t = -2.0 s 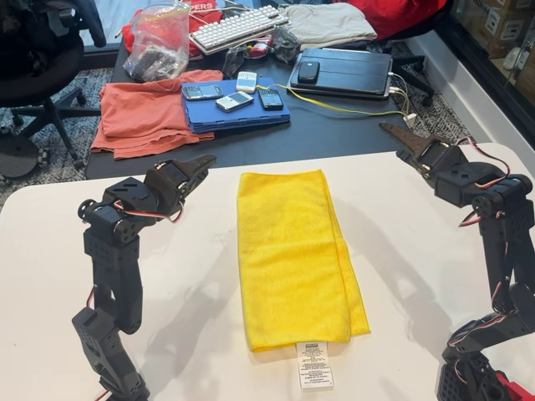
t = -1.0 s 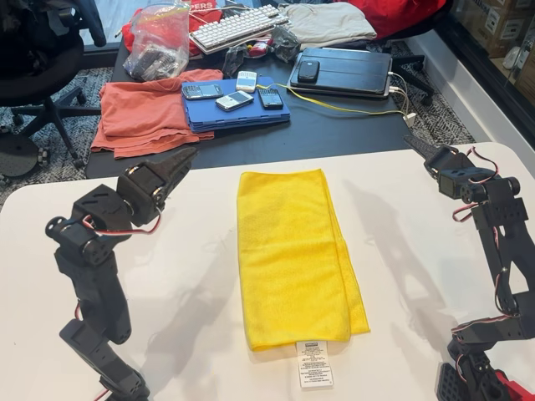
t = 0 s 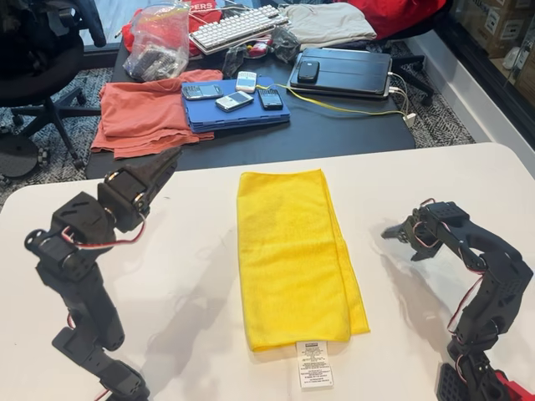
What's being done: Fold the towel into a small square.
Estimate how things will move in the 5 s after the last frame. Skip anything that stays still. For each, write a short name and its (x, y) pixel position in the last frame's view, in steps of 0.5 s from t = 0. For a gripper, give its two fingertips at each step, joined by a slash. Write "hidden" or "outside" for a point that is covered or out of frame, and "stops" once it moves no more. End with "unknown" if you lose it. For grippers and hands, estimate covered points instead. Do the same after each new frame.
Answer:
yellow towel: (296, 261) (296, 261) (296, 261) (296, 261) (296, 261) (296, 261) (296, 261) (296, 261) (296, 261) (297, 260) (307, 284)
left gripper: (181, 150)/(176, 164) (179, 149)/(175, 164) (195, 148)/(190, 163) (193, 147)/(188, 163) (206, 152)/(200, 167) (210, 158)/(203, 173) (203, 163)/(195, 179) (184, 159)/(175, 175) (183, 158)/(174, 175) (178, 157)/(170, 174) (173, 156)/(165, 173)
right gripper: (382, 235)/(411, 259) (388, 183)/(414, 210) (407, 147)/(427, 172) (418, 148)/(440, 181) (415, 158)/(436, 191) (395, 178)/(419, 207) (362, 211)/(393, 232) (332, 280)/(374, 286) (336, 325)/(374, 327) (345, 323)/(359, 325) (350, 344)/(357, 347)

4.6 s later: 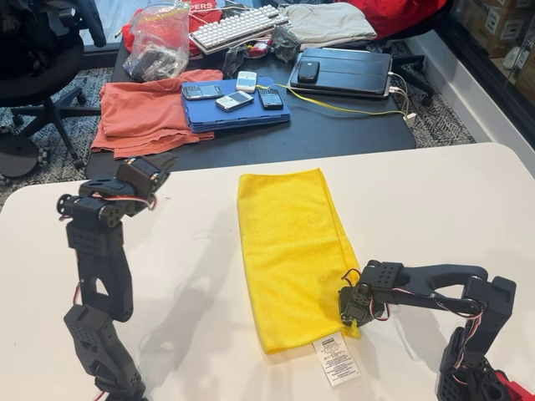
yellow towel: (298, 260) (311, 293) (324, 325) (329, 316) (329, 298) (329, 291) (329, 283) stops
left gripper: (177, 157)/(169, 174) (171, 156)/(163, 173) (165, 155)/(158, 172) (159, 153)/(152, 171) (159, 153)/(152, 171) (160, 153)/(153, 171) (169, 156)/(162, 173) (172, 156)/(165, 173) (170, 156)/(162, 173) (168, 156)/(160, 173) (166, 156)/(158, 173)
right gripper: (348, 322)/(355, 325) (351, 352)/(358, 356) (354, 382)/(361, 386) (367, 315)/(373, 318) (357, 264)/(364, 267) (345, 249)/(352, 253) (335, 222)/(361, 242) (327, 234)/(364, 258) (315, 244)/(352, 266) (299, 235)/(334, 256) (284, 226)/(315, 245)

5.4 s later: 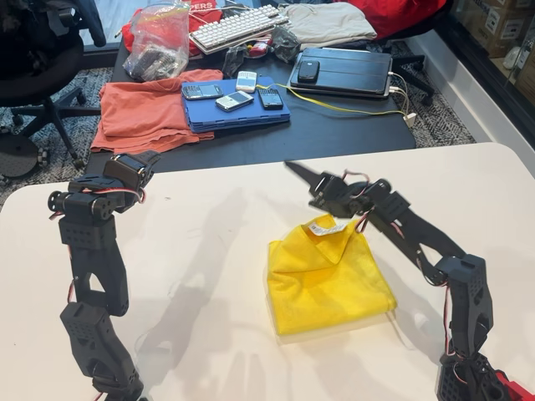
left gripper: (160, 155)/(153, 172) (218, 178)/(206, 194) (305, 220)/(286, 237) (290, 221)/(277, 236) (276, 223)/(267, 234) (257, 219)/(252, 229) (223, 193)/(214, 209) (218, 180)/(205, 202) (234, 175)/(215, 203) (267, 207)/(253, 228) (280, 226)/(268, 244)
right gripper: (285, 162)/(310, 203) (337, 159)/(367, 216) (411, 149)/(433, 216) (413, 153)/(435, 222) (415, 157)/(438, 227) (416, 160)/(440, 232) (417, 160)/(440, 232) (407, 163)/(433, 233) (390, 168)/(420, 235) (398, 165)/(427, 234) (413, 163)/(438, 234)

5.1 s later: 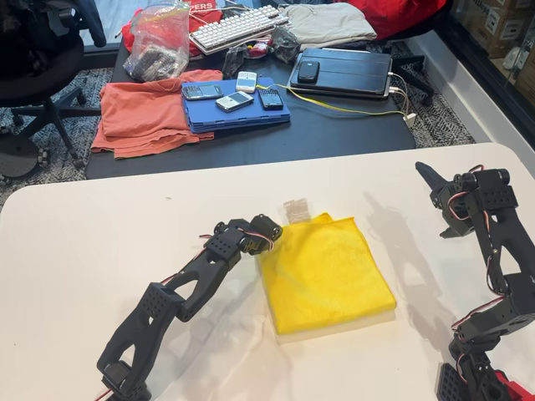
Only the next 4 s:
left gripper: (281, 229)/(269, 246) (278, 234)/(269, 248) (276, 231)/(267, 245) (256, 198)/(241, 221) (164, 179)/(153, 199) (110, 153)/(104, 178) (54, 123)/(61, 156) (18, 112)/(32, 146) (22, 111)/(34, 146)
right gripper: (416, 163)/(441, 235) (414, 164)/(440, 236) (413, 165)/(439, 237) (406, 168)/(433, 238) (370, 181)/(404, 232) (398, 152)/(412, 177) (445, 102)/(443, 121) (472, 72)/(462, 90) (466, 75)/(456, 92)

